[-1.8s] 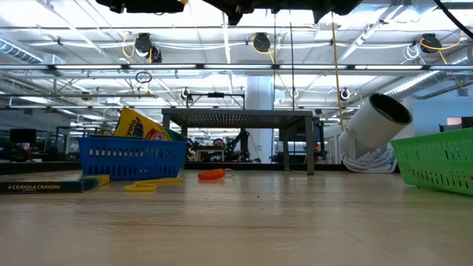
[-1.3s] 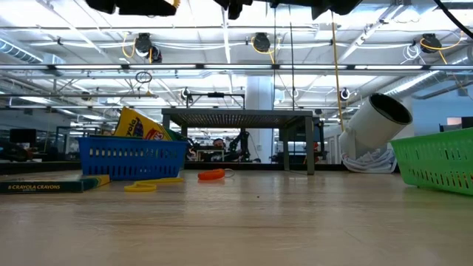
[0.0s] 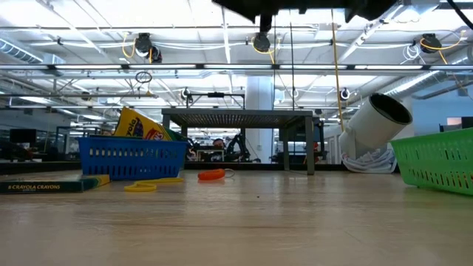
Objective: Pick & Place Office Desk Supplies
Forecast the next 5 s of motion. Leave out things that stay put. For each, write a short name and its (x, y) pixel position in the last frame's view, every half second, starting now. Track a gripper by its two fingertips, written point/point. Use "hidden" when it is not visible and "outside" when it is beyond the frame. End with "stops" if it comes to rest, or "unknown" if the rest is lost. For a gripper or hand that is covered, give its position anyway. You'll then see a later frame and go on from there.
robot's left gripper: outside outside outside outside (113, 2)/outside (193, 79)/(195, 74) (217, 132)/(219, 130) (221, 154)/(223, 154) (215, 156)/(218, 159) (208, 168)/(211, 170) (210, 192)/(215, 195)

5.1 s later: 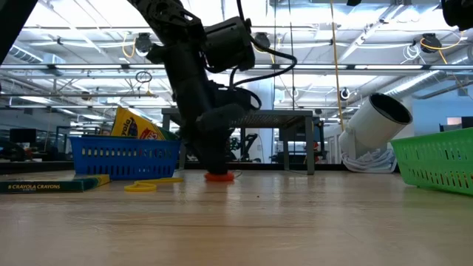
orange coil keychain: (221, 177) (215, 178) (211, 180) (212, 181) (212, 181) (212, 181) (211, 181) (208, 180) (206, 179) (231, 39) hidden
blue plastic basket: (125, 157) (118, 157) (112, 157) stops
robot's left gripper: (211, 190)/(216, 192) (209, 185)/(212, 180) (211, 185)/(211, 185) (212, 169)/(212, 169) (208, 170)/(208, 169) (207, 171)/(210, 169) (206, 184)/(210, 182) (199, 205)/(202, 205) (206, 181)/(206, 181) (233, 43)/(233, 42) (131, 6)/(130, 6)

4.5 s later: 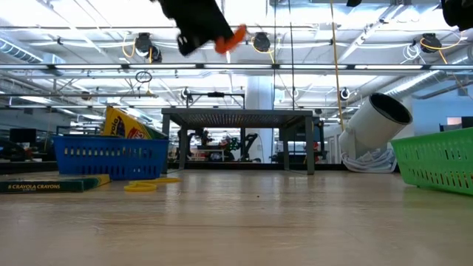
robot's left gripper: (233, 43)/(233, 42) (131, 6)/(130, 6) outside outside outside outside outside outside outside outside (114, 38)/(103, 28)
robot's right gripper: outside outside outside outside outside outside outside outside outside outside outside/(147, 6)

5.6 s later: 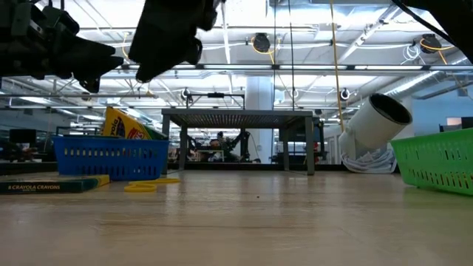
yellow rubber band: (150, 184) (150, 184) (150, 184) (150, 184) (150, 184) (150, 184) (154, 185) (168, 185) (185, 186) (207, 188) (230, 189)
robot's right gripper: (132, 55)/(140, 74) (103, 59)/(107, 66) (110, 122)/(115, 119) (115, 150)/(119, 145) (114, 148)/(117, 145) (133, 178)/(133, 178) (151, 195)/(151, 195) (198, 209)/(198, 209) (251, 223)/(251, 223) (319, 226)/(319, 226) (301, 195)/(301, 195)

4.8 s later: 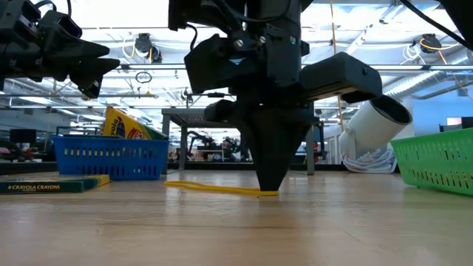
yellow rubber band: (221, 188) (242, 189) (242, 189) (242, 189) (242, 189) (242, 189) (242, 189) (242, 183) (243, 182) (256, 121) (333, 75)
robot's right gripper: (318, 221)/(318, 221) (273, 164)/(273, 164) (243, 158)/(243, 158) (219, 147)/(224, 155) (221, 157)/(230, 160) (238, 194)/(244, 191) (253, 206)/(253, 197) (250, 205)/(249, 201) (234, 194)/(234, 194) (249, 101)/(249, 101) (328, 45)/(328, 45)

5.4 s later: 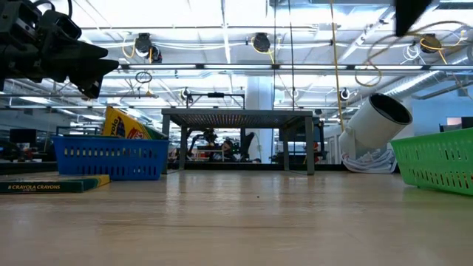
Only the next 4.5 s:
yellow rubber band: (406, 44) (469, 118) hidden hidden hidden hidden hidden hidden hidden hidden
robot's left gripper: (117, 65)/(106, 53) (117, 65)/(106, 54) (117, 65)/(106, 54) (117, 65)/(106, 54) (117, 64)/(106, 54) (111, 44)/(96, 31) (107, 29)/(91, 15) (107, 28)/(90, 12) (101, 22)/(82, 4) (103, 63)/(95, 50)
robot's right gripper: (401, 30)/(401, 30) outside outside (471, 131)/outside (450, 102)/(460, 104) outside/(347, 12) outside outside outside outside

